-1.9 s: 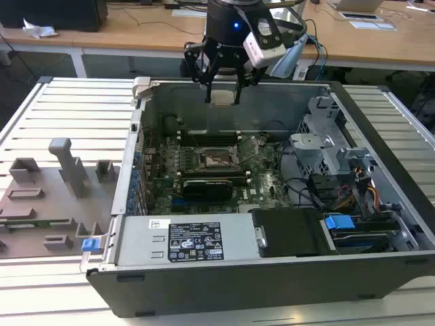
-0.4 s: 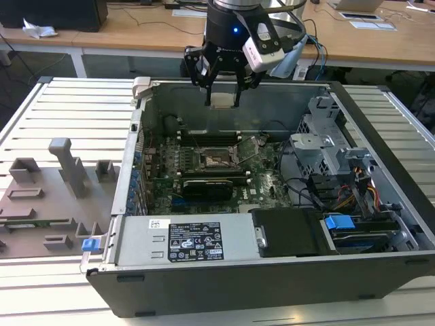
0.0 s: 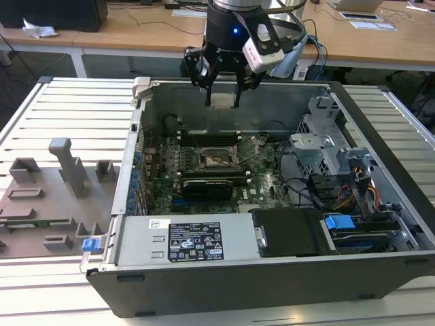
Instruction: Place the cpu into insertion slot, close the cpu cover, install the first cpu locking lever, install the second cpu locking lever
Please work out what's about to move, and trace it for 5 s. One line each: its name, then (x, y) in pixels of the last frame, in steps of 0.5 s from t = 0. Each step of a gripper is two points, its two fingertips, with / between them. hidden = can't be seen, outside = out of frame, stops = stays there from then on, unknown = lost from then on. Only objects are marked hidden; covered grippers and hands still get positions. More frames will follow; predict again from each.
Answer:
silver CPU chip: (222, 101) (222, 102) (222, 103) (222, 105) (222, 106) (222, 107) (221, 108) (221, 110) (221, 111) (221, 113) (220, 115)
gripper: (233, 105)/(210, 104) (233, 107)/(210, 106) (233, 107)/(210, 106) (233, 108)/(210, 107) (233, 110)/(209, 108) (233, 111)/(209, 109) (233, 112)/(209, 111) (232, 114)/(209, 113) (232, 115)/(209, 114) (232, 117)/(209, 116) (232, 119)/(209, 118)

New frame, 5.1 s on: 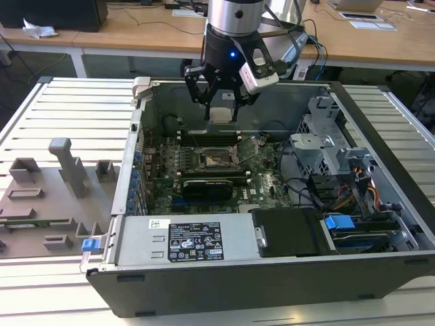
silver CPU chip: (220, 115) (220, 117) (220, 119) (220, 121) (221, 122) (222, 123) (223, 124) (225, 125) (226, 127) (228, 128) (230, 129)
gripper: (232, 119)/(209, 118) (231, 121)/(209, 120) (231, 123)/(209, 122) (231, 125)/(209, 124) (230, 127)/(208, 126) (230, 128)/(208, 127) (233, 128)/(211, 128) (237, 129)/(215, 128) (239, 130)/(217, 129) stops

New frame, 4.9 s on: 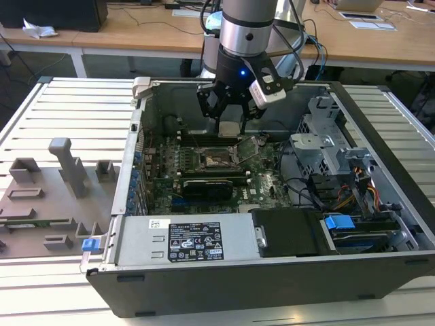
silver CPU chip: (230, 129) (229, 131) (229, 132) (229, 133) (228, 134) (228, 135) (228, 136) (228, 137) (228, 138) stops
gripper: (239, 132)/(218, 132) (239, 134)/(218, 133) (239, 135)/(218, 134) (239, 136)/(218, 135) (239, 137)/(217, 136) (238, 138)/(217, 137) (238, 139)/(217, 138) (238, 140)/(217, 139) (238, 141)/(217, 141) (238, 143)/(217, 142) (238, 145)/(217, 144)

